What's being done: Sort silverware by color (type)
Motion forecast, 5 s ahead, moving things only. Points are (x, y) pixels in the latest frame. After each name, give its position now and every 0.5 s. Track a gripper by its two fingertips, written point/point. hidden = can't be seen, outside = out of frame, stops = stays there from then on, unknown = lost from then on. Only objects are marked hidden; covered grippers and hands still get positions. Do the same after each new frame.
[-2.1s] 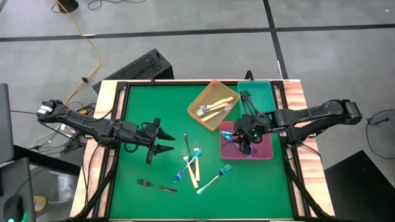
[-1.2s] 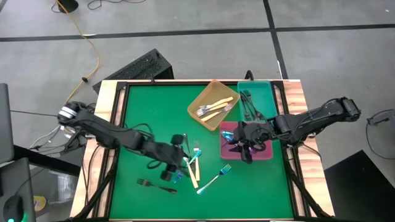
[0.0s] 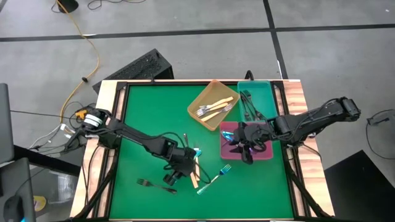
iridescent blue fork: (188, 166) (188, 166) (187, 165) (185, 159) (184, 154) stops
robot's left gripper: (188, 175)/(186, 178) (189, 176)/(189, 176) (187, 177)/(187, 177) (181, 162)/(181, 162) (181, 150)/(181, 150) (182, 149)/(181, 153) (188, 152)/(185, 158) (188, 158)/(185, 164) (186, 168)/(182, 172) (188, 170)/(184, 175) (188, 173)/(184, 177)

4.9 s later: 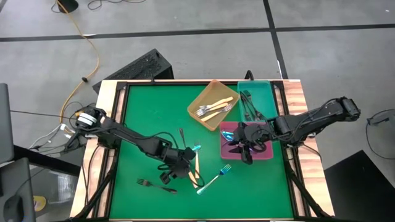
wooden-handled fork: (189, 169) (189, 169) (189, 169) (188, 169) (188, 169) (188, 169) (191, 170) (194, 168) (197, 162) (200, 156) (203, 150)
iridescent blue fork: (183, 154) (183, 154) (182, 154) (182, 154) (182, 154) (182, 156) (185, 154) (188, 151) (189, 150) stops
robot's left gripper: (189, 172)/(185, 176) (190, 175)/(185, 179) (192, 172)/(188, 176) (191, 170)/(187, 174) (190, 169)/(187, 172) (188, 171)/(188, 172) (193, 171)/(192, 172) (195, 169)/(194, 170) (197, 162)/(196, 163) (203, 157)/(203, 157) (207, 154)/(207, 154)

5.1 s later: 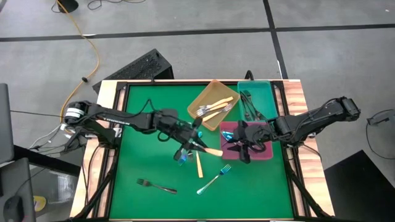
wooden-handled fork: (204, 149) (185, 136) (185, 134) (185, 134) (184, 133) (185, 132) (186, 131) (188, 128) (191, 118) (203, 112) (208, 112)
robot's left gripper: (207, 150)/(207, 151) (189, 134)/(189, 135) (187, 132)/(187, 133) (183, 131)/(183, 132) (186, 130)/(186, 131) (186, 131)/(186, 132) (187, 131)/(187, 132) (187, 125)/(188, 133) (179, 120)/(180, 129) stops
robot's right gripper: (227, 150)/(227, 143) (216, 141)/(216, 134) (192, 136)/(193, 127) (189, 134)/(191, 121) (184, 136)/(185, 122) (183, 133)/(184, 121) (184, 129)/(184, 125) (184, 127)/(185, 123) (187, 117)/(187, 114) (203, 106)/(203, 103) (209, 105)/(209, 102)

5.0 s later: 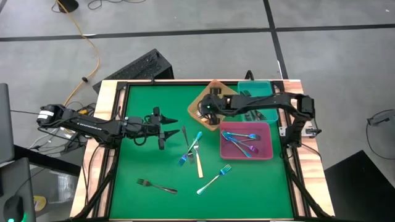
robot's left gripper: (178, 122)/(180, 130) (178, 121)/(180, 129) (178, 121)/(180, 129) (178, 121)/(180, 129) (178, 121)/(180, 130) (178, 125)/(179, 133) (180, 136)/(179, 144) (188, 141)/(184, 148) (190, 139)/(185, 145) (190, 140)/(184, 146) (188, 144)/(185, 147)
robot's right gripper: (209, 105)/(209, 102) (212, 108)/(212, 105) (211, 110)/(211, 107) (212, 111)/(212, 106) (209, 110)/(210, 105) (214, 106)/(214, 99) (221, 110)/(220, 103) (232, 122)/(231, 114) (237, 132)/(235, 123) stops

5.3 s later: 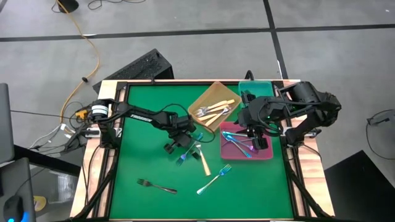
black fork: (188, 145) (185, 143) (175, 137) (175, 130) (175, 124) (175, 119) (178, 120) (184, 123) (189, 125) stops
robot's left gripper: (186, 145)/(186, 146) (181, 143)/(181, 143) (171, 135)/(171, 135) (169, 126)/(169, 126) (175, 119)/(175, 119) (175, 117)/(175, 117) (176, 120)/(176, 120) (185, 124)/(185, 124) (190, 126)/(190, 126) stops
robot's right gripper: (238, 133)/(236, 125) (237, 133)/(236, 125) (236, 133)/(235, 125) (237, 132)/(235, 123) (235, 124)/(235, 116) (228, 127)/(227, 119) (210, 127)/(210, 120) (196, 127)/(197, 117) (186, 130)/(188, 116) (186, 128)/(188, 117) (187, 124)/(187, 123)

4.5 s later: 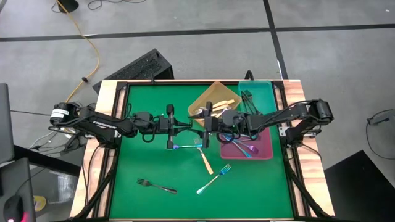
black fork: (190, 125) (190, 125) (190, 124) (201, 114) (238, 88) (252, 95) (259, 100) (261, 103) (260, 105) stops
robot's left gripper: (191, 126)/(191, 126) (191, 126)/(191, 126) (191, 125)/(191, 129) (183, 117)/(184, 124) (178, 115)/(180, 122) stops
robot's right gripper: (186, 128)/(188, 117) (187, 124)/(187, 123) (188, 123)/(188, 123) (200, 114)/(200, 113) (235, 86)/(235, 86) (253, 87)/(253, 87) (257, 96)/(257, 96) (256, 97)/(256, 97) (256, 100)/(257, 100) stops

